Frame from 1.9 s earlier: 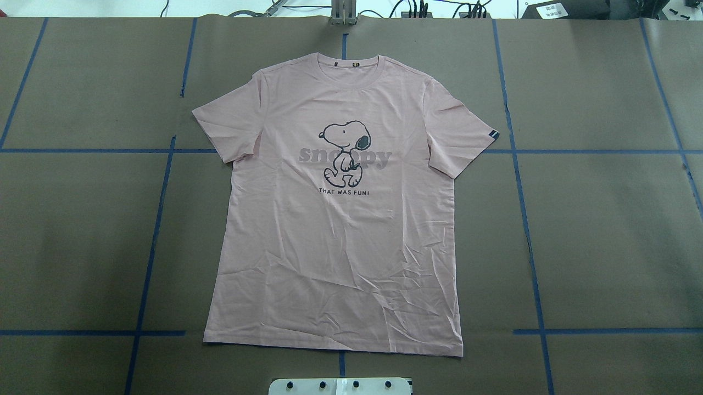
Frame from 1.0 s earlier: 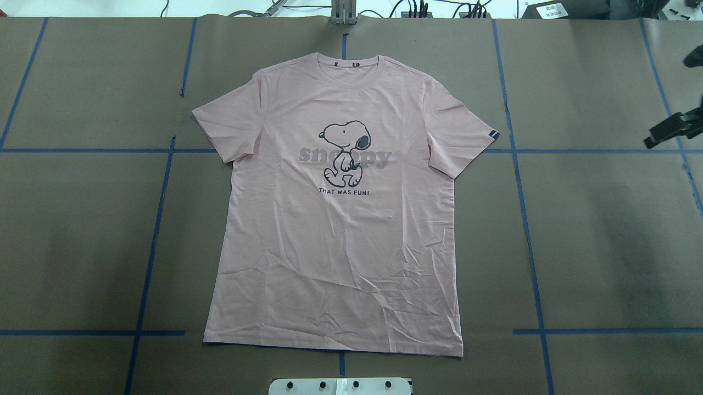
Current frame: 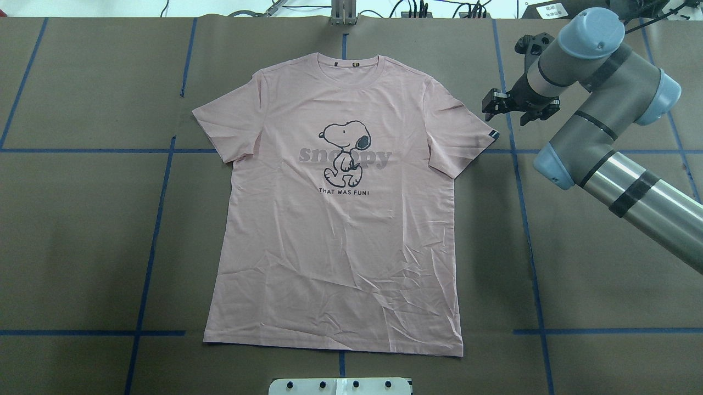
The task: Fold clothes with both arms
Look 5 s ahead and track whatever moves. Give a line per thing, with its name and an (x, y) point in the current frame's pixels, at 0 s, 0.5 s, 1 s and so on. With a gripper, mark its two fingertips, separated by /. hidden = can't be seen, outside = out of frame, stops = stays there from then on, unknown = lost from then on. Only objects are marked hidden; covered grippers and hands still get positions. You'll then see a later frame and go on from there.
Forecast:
robot's left gripper: outside outside outside outside outside outside outside outside (102, 106)/(135, 107) (153, 101)/(186, 102) (171, 106)/(200, 108)
robot's right gripper: (488, 118)/(521, 122) (484, 127)/(513, 130) (481, 131)/(506, 133) (489, 130)/(496, 131) (483, 123)/(483, 123) (427, 113)/(428, 114) (406, 107)/(408, 108) (400, 98)/(426, 103) (436, 112)/(473, 120) (475, 130)/(513, 139) (479, 132)/(517, 141)

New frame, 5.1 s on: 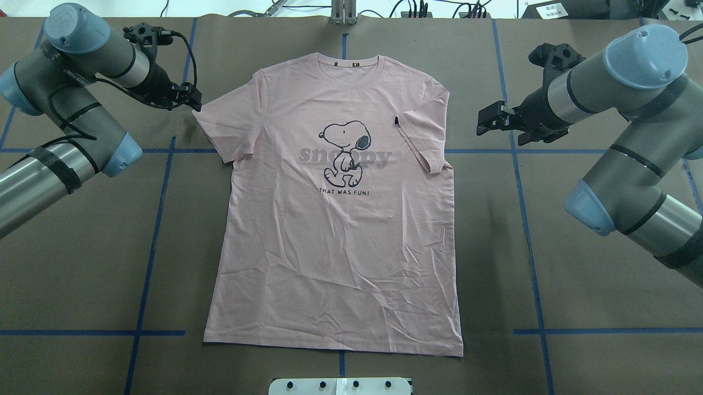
robot's left gripper: (173, 108)/(201, 109) (182, 109)/(205, 110) (187, 112)/(206, 114) (208, 107)/(208, 107) (245, 103)/(245, 103) (273, 105)/(273, 105) (277, 99)/(277, 98) (280, 100)/(282, 99) (271, 106)/(286, 101) (249, 133)/(265, 127) (241, 138)/(260, 131)
robot's right gripper: (479, 132)/(517, 141) (479, 132)/(517, 142) (479, 133)/(517, 142) (477, 131)/(515, 141) (472, 131)/(510, 140) (472, 131)/(510, 140) (472, 131)/(509, 140) (470, 132)/(508, 141) (430, 148)/(468, 158) (383, 224)/(420, 242) (408, 305)/(441, 325)

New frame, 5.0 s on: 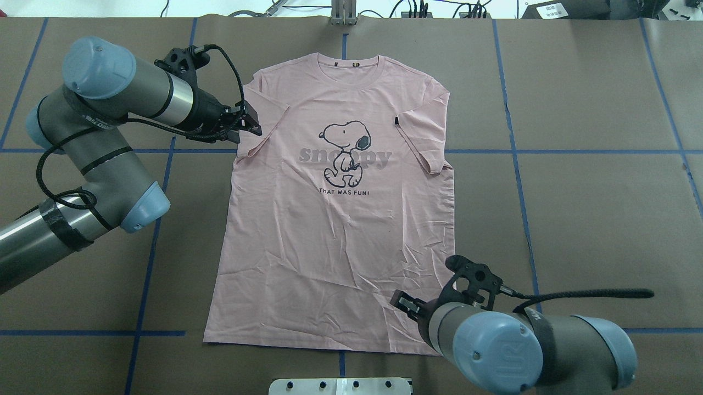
robot's left gripper: (242, 138)/(260, 132) (235, 139)/(265, 128) (236, 139)/(265, 128) (235, 138)/(264, 127) (234, 139)/(264, 128) (234, 139)/(264, 128) (235, 138)/(265, 126) (240, 145)/(269, 133) (244, 253)/(276, 237) (208, 336)/(241, 318) (200, 351)/(233, 334)
robot's right gripper: (404, 302)/(437, 321) (441, 331)/(474, 351) (442, 338)/(475, 358) (443, 345)/(471, 362) (444, 346)/(471, 361) (445, 343)/(471, 359) (452, 347)/(464, 354) (455, 347)/(456, 347) (455, 335)/(456, 336) stops

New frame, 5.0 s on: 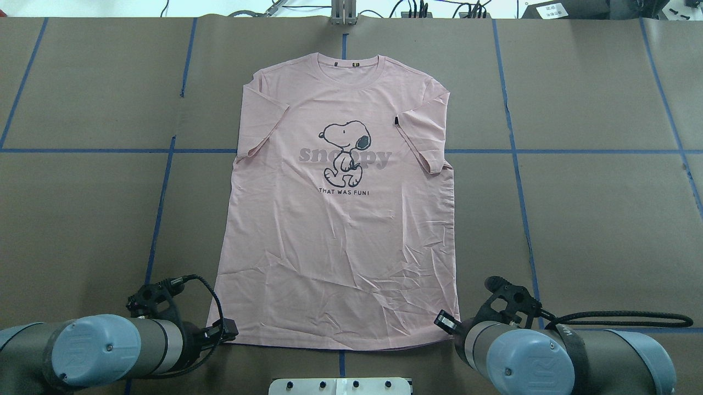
pink Snoopy T-shirt: (341, 208) (341, 208) (341, 208) (341, 208) (341, 209) (341, 212) (341, 182) (338, 160) (336, 150) (336, 146) (337, 143)
robot's left gripper: (201, 351)/(233, 334) (202, 349)/(231, 334) (202, 346)/(225, 335) (214, 338)/(215, 338) (216, 345)/(217, 345) (210, 332)/(211, 332) (220, 215)/(220, 215) (216, 141)/(217, 141) (225, 105)/(225, 105) (226, 100)/(227, 100) (229, 88)/(230, 88)
robot's right gripper: (457, 331)/(457, 331) (457, 330)/(457, 331) (456, 330)/(457, 331) (456, 330)/(457, 331) (465, 332)/(466, 333) (480, 304)/(481, 304) (442, 192)/(442, 193) (446, 117)/(447, 117) (434, 86)/(434, 86) (432, 84)/(433, 85) (437, 80)/(437, 80)

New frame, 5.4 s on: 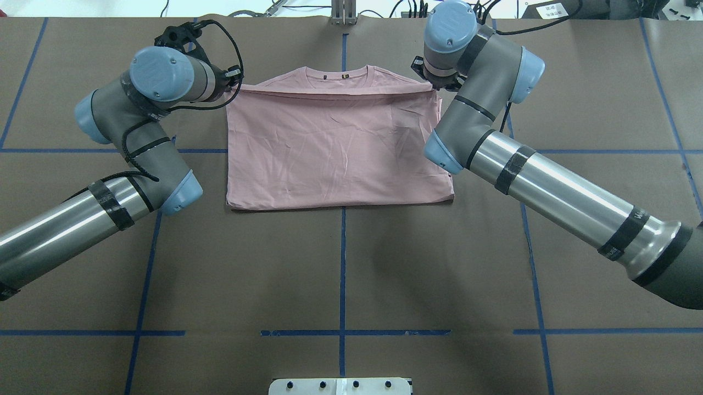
pink Snoopy T-shirt: (337, 142) (337, 142) (337, 142) (337, 142) (337, 142) (338, 143) (368, 185) (398, 227) (413, 251) (415, 262) (415, 266)
robot's left gripper: (227, 87)/(228, 87) (230, 86)/(234, 83) (237, 86)/(248, 81) (239, 90)/(251, 84) (240, 91)/(252, 84) (240, 91)/(252, 84) (242, 90)/(254, 82) (254, 97)/(266, 89) (264, 125)/(276, 116) (268, 188)/(284, 178) (268, 243)/(292, 230)
robot's right gripper: (437, 86)/(438, 87) (422, 82)/(442, 91) (422, 111)/(445, 123) (430, 156)/(455, 170) (434, 174)/(459, 188) (442, 185)/(449, 189) (457, 207)/(457, 207) (484, 301)/(484, 302) outside (480, 317)/(526, 338) (468, 235)/(507, 260)

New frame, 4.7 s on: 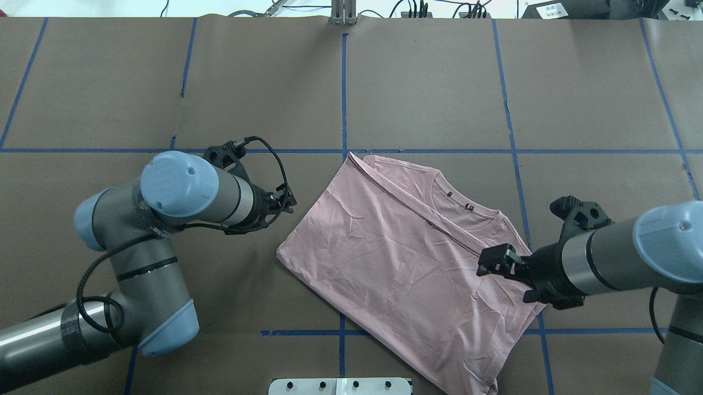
pink Snoopy T-shirt: (415, 266) (415, 266) (415, 266) (415, 266) (413, 265) (397, 258) (356, 219) (334, 185) stops
robot's left gripper: (268, 218)/(290, 206) (268, 249)/(293, 236) (271, 257)/(294, 245) (274, 257)/(291, 248) (283, 252)/(283, 251) (264, 213)/(265, 213) (264, 118)/(264, 118) (276, 71)/(276, 71) (263, 79)/(273, 75) (236, 102)/(268, 89) (231, 107)/(265, 92)
robot's right gripper: (480, 277)/(523, 301) (467, 223)/(506, 249) (472, 211)/(510, 237) (473, 209)/(511, 235) (473, 208)/(511, 235) (474, 206)/(512, 232) (471, 198)/(509, 226) (440, 193)/(478, 220) (392, 216)/(430, 239) (366, 246)/(402, 270) (371, 251)/(402, 273)

